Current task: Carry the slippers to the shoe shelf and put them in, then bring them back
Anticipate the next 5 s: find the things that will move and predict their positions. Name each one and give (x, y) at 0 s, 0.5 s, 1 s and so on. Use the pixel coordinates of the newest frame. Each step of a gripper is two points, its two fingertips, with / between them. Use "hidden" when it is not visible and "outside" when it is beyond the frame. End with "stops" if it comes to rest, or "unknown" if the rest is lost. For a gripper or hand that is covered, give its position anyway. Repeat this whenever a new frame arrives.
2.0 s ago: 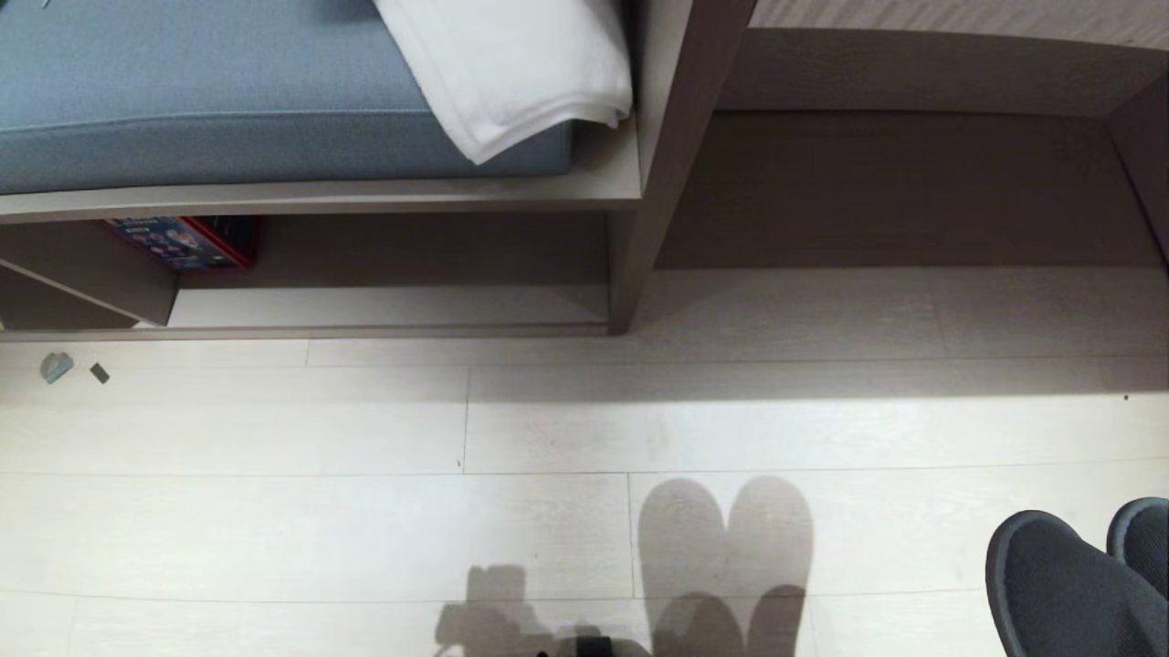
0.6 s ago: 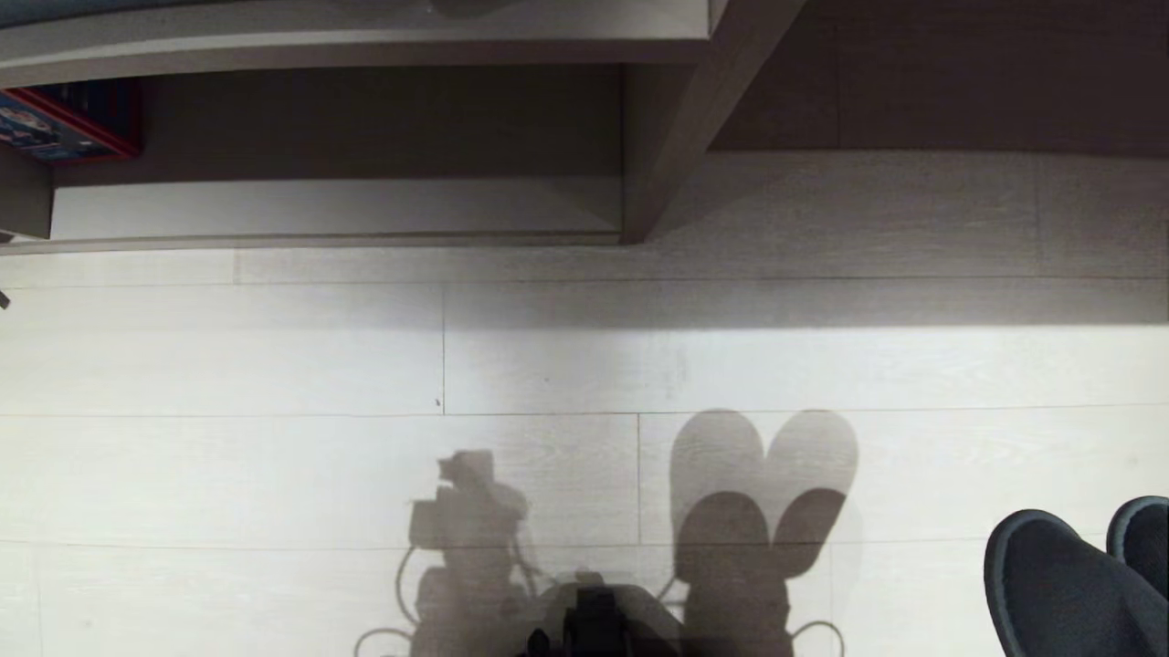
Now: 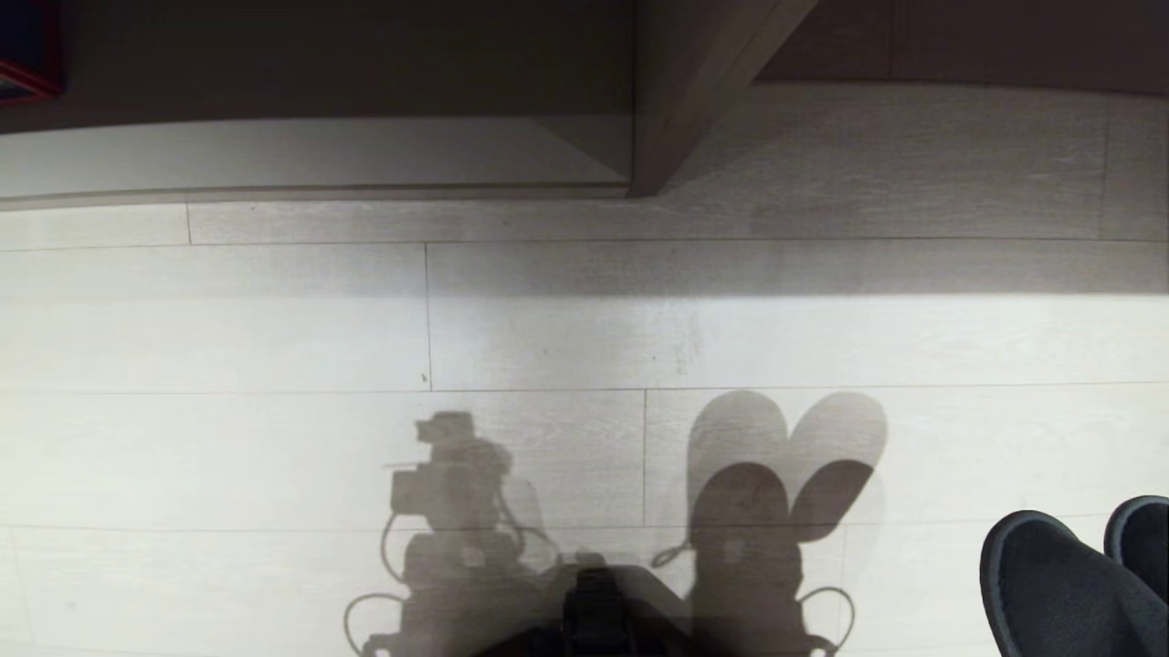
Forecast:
dark gray slipper: (1085, 611) (1051, 511) (1017, 411) (977, 313) (896, 283) (864, 290) (849, 273) (838, 266) (819, 281) (808, 299) (801, 325)
dark gray slipper: (1147, 557) (1128, 460) (1108, 363) (1083, 267) (999, 241) (957, 255) (936, 245) (932, 243) (914, 251) stops
robot's right gripper: outside outside outside (1009, 261)/(1012, 261) (938, 238)/(941, 237) (906, 260)/(909, 259) (892, 241)/(895, 240) (896, 236)/(899, 236) (866, 266)/(914, 261) (845, 300)/(916, 291) (839, 326)/(919, 314)

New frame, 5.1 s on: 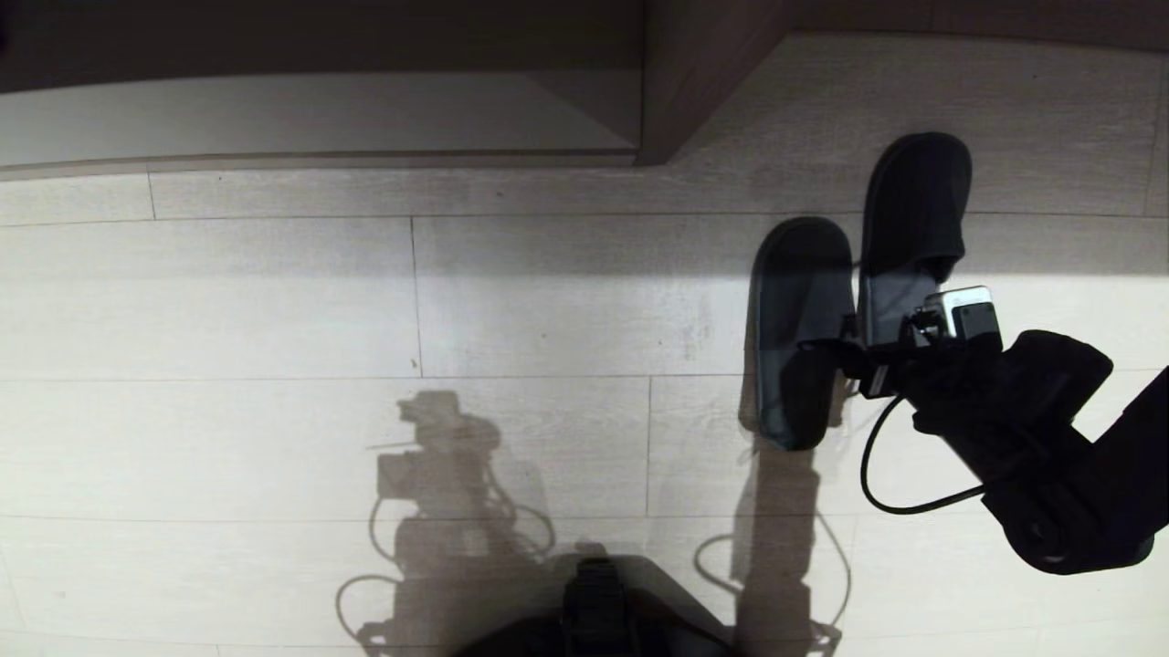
dark gray slipper: (800, 332) (805, 330) (806, 329) (803, 319) (803, 316) (804, 316) (801, 312) (797, 307) (798, 273) (822, 268) (829, 268)
robot's right gripper: (838, 332)/(919, 319) (844, 328)/(924, 325) (843, 324)/(923, 325) (837, 324)/(917, 321) (839, 345)/(919, 339) (837, 369)/(868, 362) (795, 327)/(798, 327) (776, 291)/(778, 291) (789, 262)/(791, 262) (817, 268)/(819, 268) (817, 261)/(819, 261)

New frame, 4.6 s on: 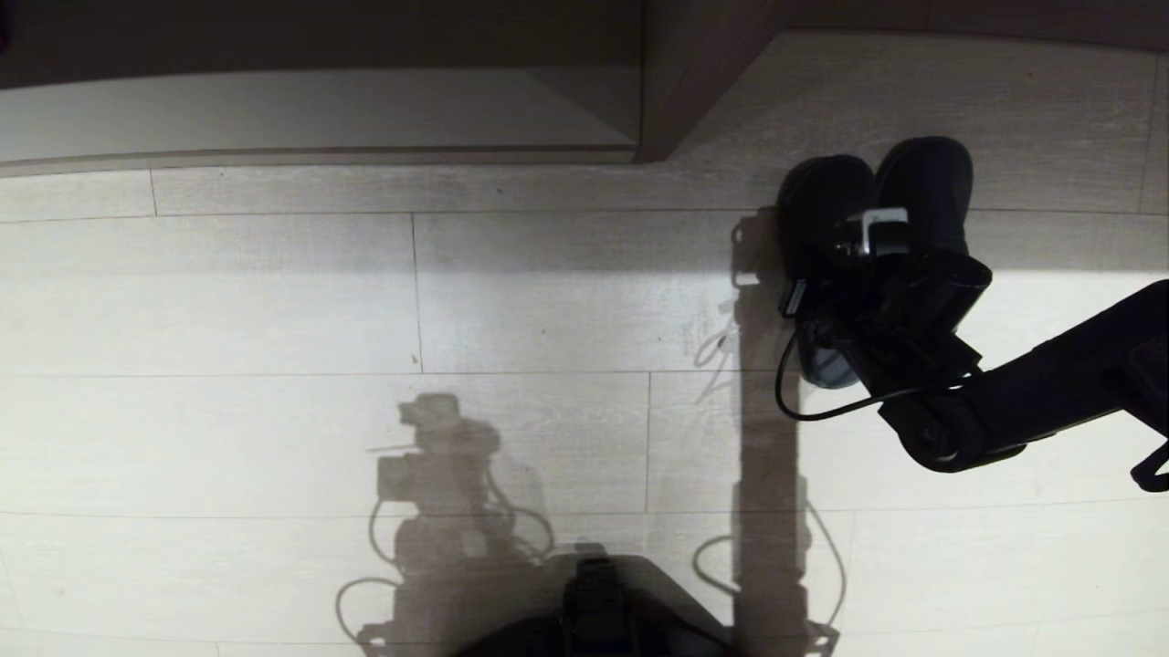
dark gray slipper: (827, 268) (829, 268) (827, 266) (827, 266) (827, 266) (827, 266) (827, 267) (817, 277) (792, 305) (770, 334) (753, 361)
dark gray slipper: (919, 254) (922, 251) (922, 250) (922, 250) (922, 250) (922, 250) (922, 251) (909, 262) (875, 291) (845, 320) (822, 348)
robot's right gripper: (819, 267)/(821, 267) (813, 261)/(815, 261) (825, 233)/(828, 233) (898, 242)/(900, 242) (1073, 296)/(1076, 296) outside outside outside outside stops

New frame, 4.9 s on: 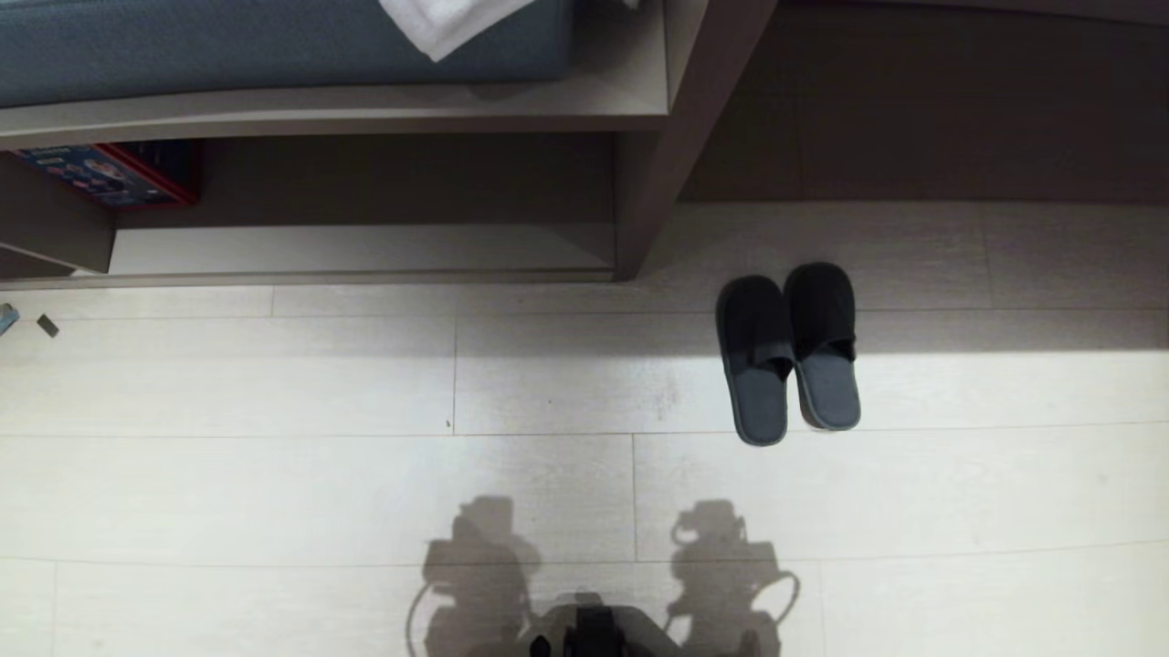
dark gray slipper: (754, 358) (744, 384) (733, 411) (725, 437) (718, 464) (713, 491) (710, 518) (707, 546) (707, 575) (707, 597) (713, 600)
dark gray slipper: (824, 345) (808, 372) (792, 398) (780, 425) (771, 453) (765, 478) (760, 506) (755, 535) (753, 564) (753, 585) (759, 587)

